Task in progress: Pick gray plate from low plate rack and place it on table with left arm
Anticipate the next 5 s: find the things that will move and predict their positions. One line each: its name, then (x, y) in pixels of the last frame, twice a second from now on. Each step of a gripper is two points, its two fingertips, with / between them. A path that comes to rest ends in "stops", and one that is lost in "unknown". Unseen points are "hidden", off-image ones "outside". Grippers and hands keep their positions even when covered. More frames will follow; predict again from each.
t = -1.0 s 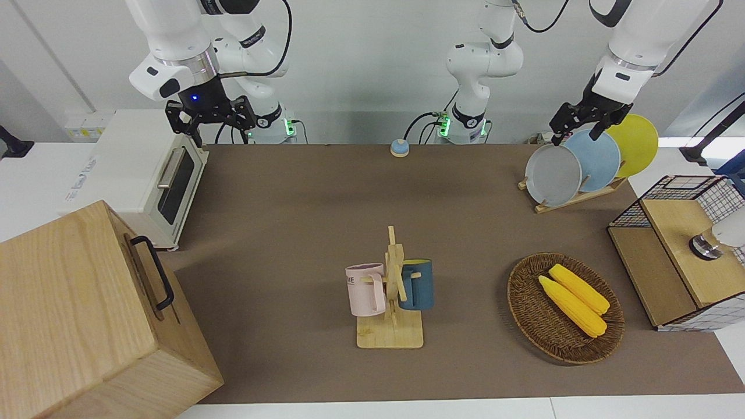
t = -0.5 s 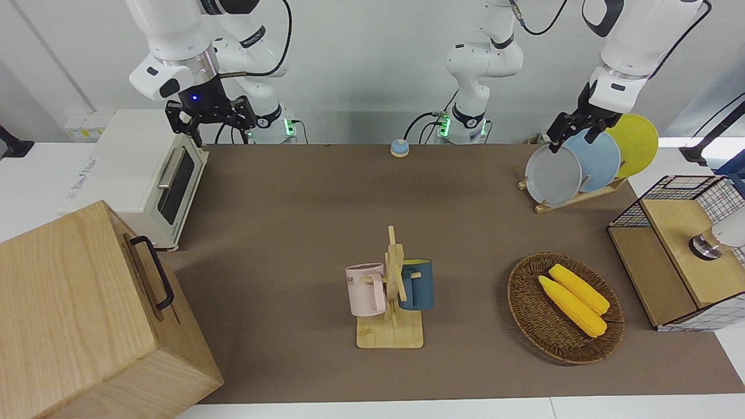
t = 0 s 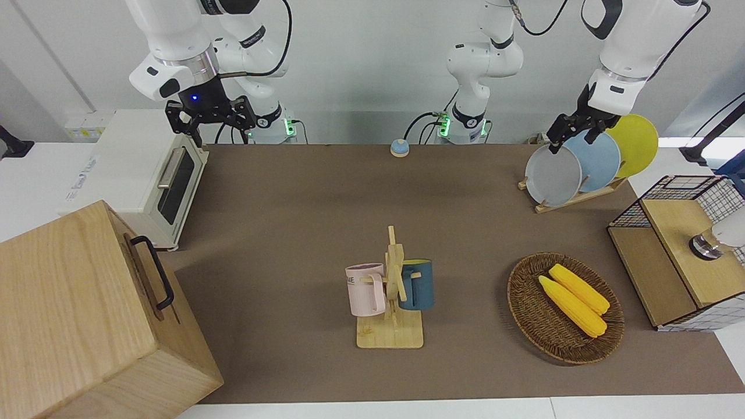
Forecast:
gray plate: (553, 175) (553, 175) (553, 175) (553, 175) (553, 175) (553, 174) (554, 174) (555, 174) (549, 173) (536, 172) (524, 170)
right gripper: (553, 152)/(588, 143) (560, 158)/(599, 146) (566, 158)/(605, 148) (564, 162)/(600, 152) (560, 167)/(588, 159) (560, 170)/(579, 165) (562, 168)/(575, 165) (563, 165)/(571, 165) (559, 162)/(565, 164) (551, 159)/(556, 162) (543, 156)/(547, 160)

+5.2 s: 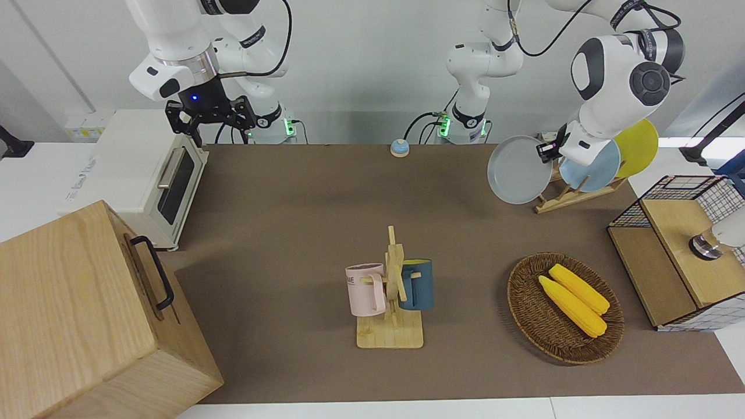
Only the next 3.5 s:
gray plate: (519, 170) (502, 186) (491, 194) (481, 197) (471, 204) stops
right gripper: (540, 155)/(544, 159) (526, 171)/(529, 176) (513, 179)/(516, 182) (502, 181)/(505, 185) (494, 184)/(496, 188) (496, 181)/(499, 189) (524, 175)/(537, 179) (548, 169)/(579, 164)

